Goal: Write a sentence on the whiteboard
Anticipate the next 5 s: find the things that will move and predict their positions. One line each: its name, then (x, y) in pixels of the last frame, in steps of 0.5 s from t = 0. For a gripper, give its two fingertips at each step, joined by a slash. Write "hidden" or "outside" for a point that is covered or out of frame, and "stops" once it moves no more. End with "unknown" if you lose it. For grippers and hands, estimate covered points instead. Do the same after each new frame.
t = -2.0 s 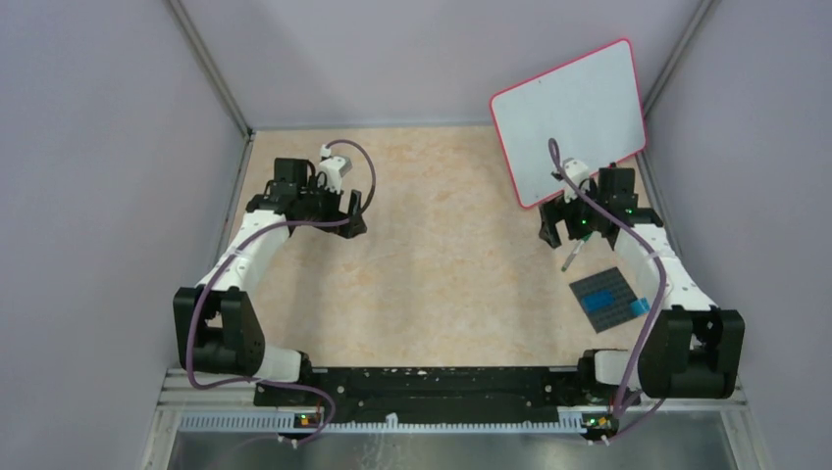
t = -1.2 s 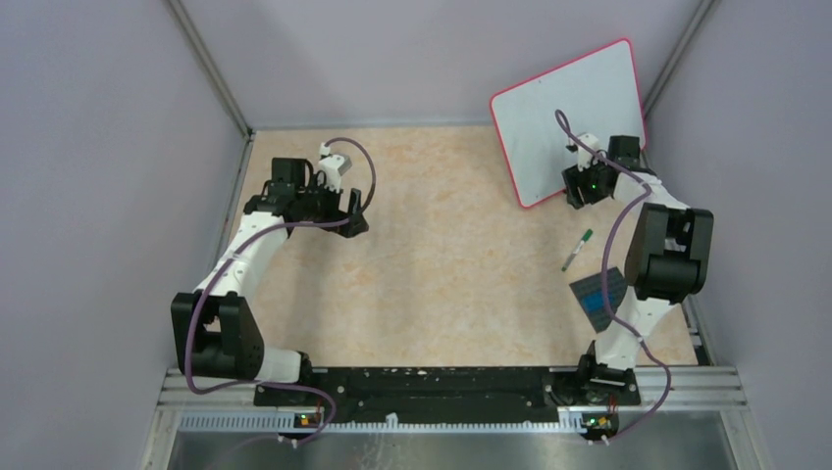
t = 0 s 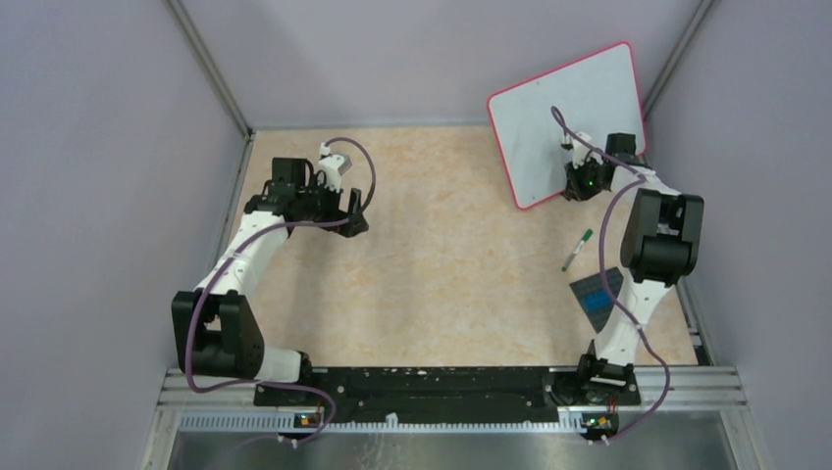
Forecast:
red-framed whiteboard: (567, 125) (520, 157) (482, 185) (465, 207) (465, 224) (461, 237) (459, 241) stops
robot's left gripper: (340, 216)/(367, 226) (331, 215)/(359, 222) (300, 202)/(329, 201) (298, 196)/(328, 193) (298, 194)/(328, 191) (297, 192)/(327, 190) (298, 190)/(328, 187) (301, 184)/(329, 182) stops
robot's right gripper: (564, 195)/(567, 193) (533, 225)/(536, 223) (503, 254)/(505, 252) (494, 276)/(496, 274) (494, 290)/(496, 287) (494, 305)/(495, 301) (489, 325)/(494, 306) (499, 314)/(501, 301) (494, 316)/(495, 310) (482, 319)/(483, 312) (490, 315)/(492, 299)

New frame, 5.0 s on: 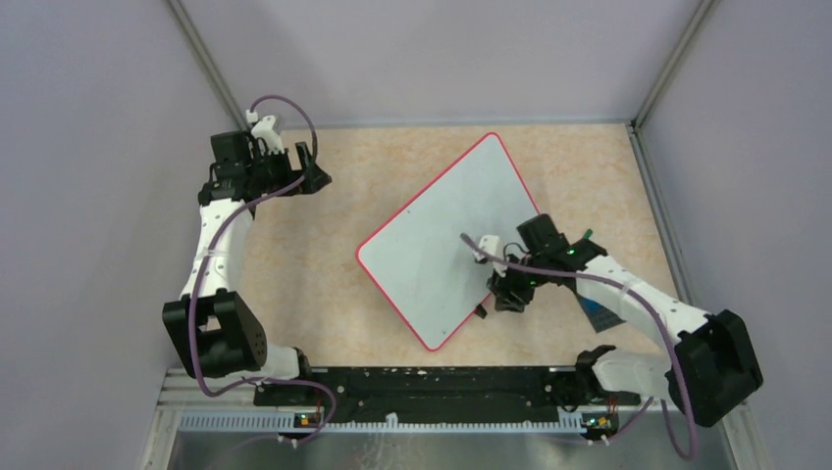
white marker pen: (576, 251) (576, 251) (576, 250) (572, 248) (573, 211) (520, 213) (471, 216) (476, 220) (476, 223) (450, 198) (442, 180)
green marker cap: (586, 235) hidden hidden hidden (571, 190) (510, 200) (453, 211) (455, 215) (454, 218) (425, 198) (414, 183)
robot's left gripper: (301, 180)/(329, 178) (296, 178)/(325, 172) (292, 177)/(321, 168) (291, 177)/(320, 167) (289, 151)/(320, 150) (355, 124)/(374, 141) (429, 170)/(436, 191) (451, 205)/(454, 217) (455, 220)/(455, 220) (421, 198)/(421, 198) (414, 183)/(414, 183)
robot's right gripper: (496, 306)/(501, 291) (553, 251)/(568, 249) (564, 257)/(580, 259) (565, 255)/(573, 257) (575, 227)/(577, 227) (523, 203)/(524, 202) (494, 224)/(494, 223) (492, 226)/(492, 224) (493, 227)/(493, 226) (482, 214)/(495, 181) (464, 185)/(469, 170)

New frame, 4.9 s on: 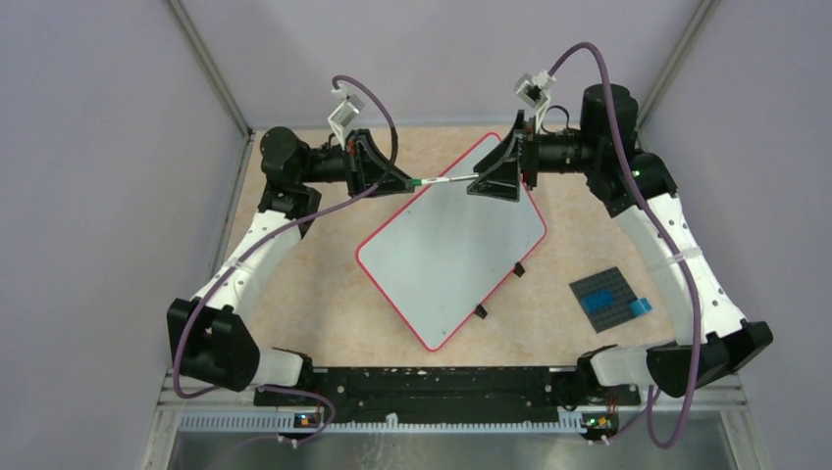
white marker pen: (442, 180) (443, 180) (445, 181) (449, 184) (450, 184) (488, 165) (510, 173) (532, 172) (532, 174) (529, 176) (548, 166)
green marker cap: (413, 183) (416, 183) (419, 183) (422, 184) (421, 186) (352, 149) hidden hidden hidden (317, 257) (317, 257)
robot's left gripper: (414, 184)/(414, 184) (419, 185)/(419, 185) (421, 186)/(421, 186) (426, 187)/(426, 187) (422, 185)/(422, 185) (354, 155)/(354, 155) (313, 213)/(313, 213) (316, 245)/(316, 245) (316, 245)/(317, 246) (310, 233)/(323, 236) (317, 142)/(338, 153)
robot's right gripper: (467, 187)/(473, 169) (451, 183)/(453, 175) (445, 185)/(447, 180) (443, 188)/(444, 185) (446, 185)/(447, 184) (489, 163)/(489, 163) (512, 176)/(514, 176) (533, 173)/(535, 172) (532, 174)/(534, 173) (530, 177)/(532, 176) (547, 168)/(549, 168)

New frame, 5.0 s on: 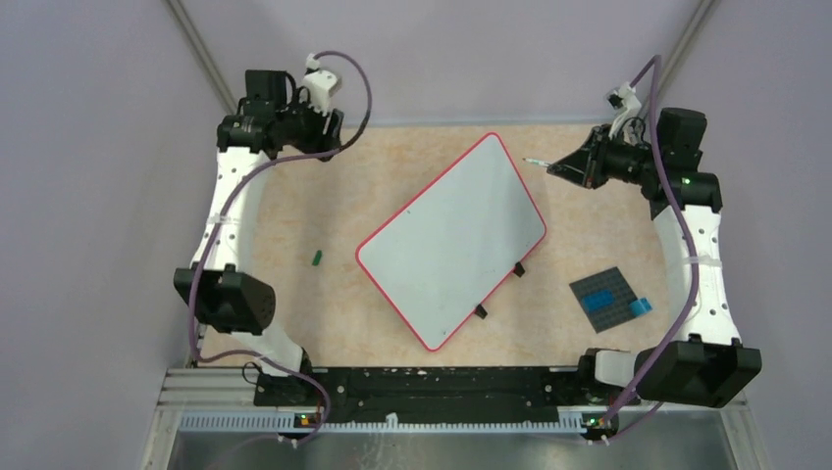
white marker pen: (550, 165) (576, 158) (587, 157) (586, 158) (584, 159) (575, 164) (571, 141) (512, 141) (453, 178) (447, 213) (445, 224)
robot's left gripper: (322, 137)/(343, 149) (495, 240)/(494, 253) (508, 298)/(506, 303) (492, 315)/(492, 315) (483, 322)/(483, 322) (479, 307)/(472, 330) (458, 210)/(468, 245) (343, 157)/(370, 174) (354, 196)/(367, 205) (380, 210)/(384, 213) (399, 208)/(399, 208)
robot's right gripper: (550, 167)/(552, 167) (578, 160)/(579, 160) (587, 158)/(588, 159) (586, 159)/(587, 159) (585, 161)/(586, 161) (579, 164)/(581, 164) (574, 144)/(575, 143) (508, 145)/(509, 143) (449, 186)/(449, 184) (446, 219)/(446, 216) (448, 227)/(448, 225)

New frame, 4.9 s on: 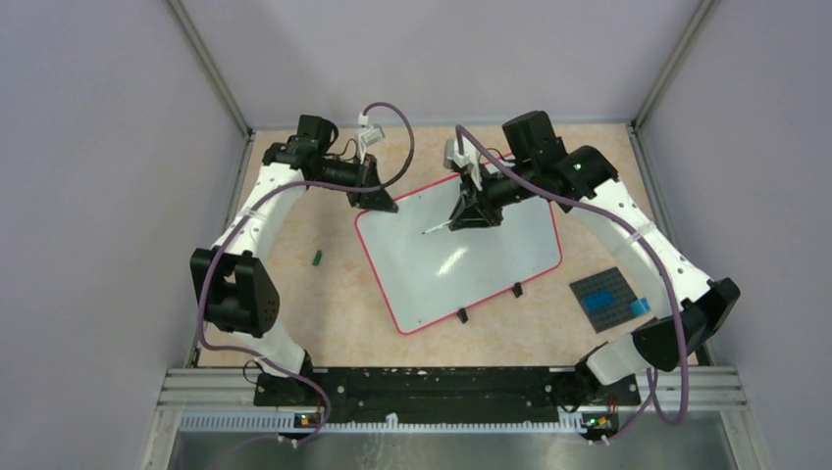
white marker pen: (447, 223) (432, 231) (414, 228) (402, 225) (399, 223) (395, 221) (400, 232) (404, 241) (399, 229) stops
robot's left gripper: (398, 208)/(398, 208) (382, 199)/(385, 203) (376, 204)/(378, 206) stops
robot's right gripper: (449, 225)/(449, 223) (436, 233)/(436, 230) (403, 232)/(404, 230) (397, 225)/(398, 222) (390, 223)/(391, 220) (390, 223)/(391, 221) (395, 237)/(396, 235) (399, 247)/(399, 245) (390, 229)/(391, 226) stops

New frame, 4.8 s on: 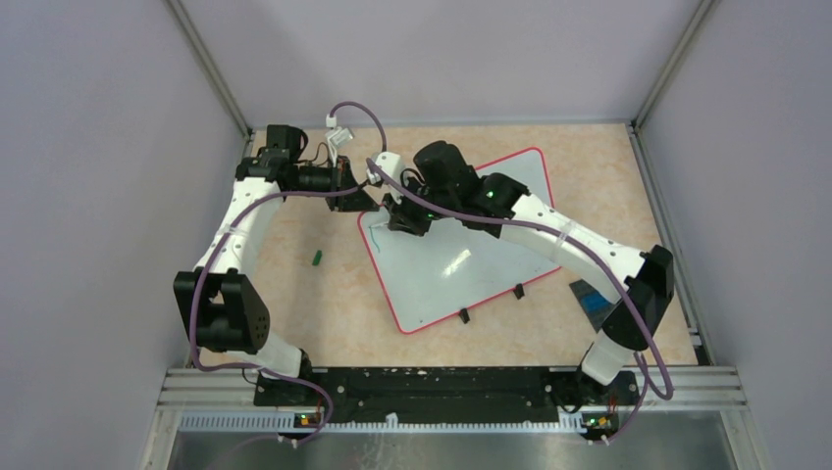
white marker pen: (395, 223) (402, 228) (408, 233) (406, 239) (410, 235) (414, 226) stops
robot's right gripper: (389, 225)/(390, 222) (397, 226)/(398, 224) (405, 234)/(406, 232) (401, 244)/(402, 241) (402, 245)/(403, 242) (411, 230)/(412, 228) stops

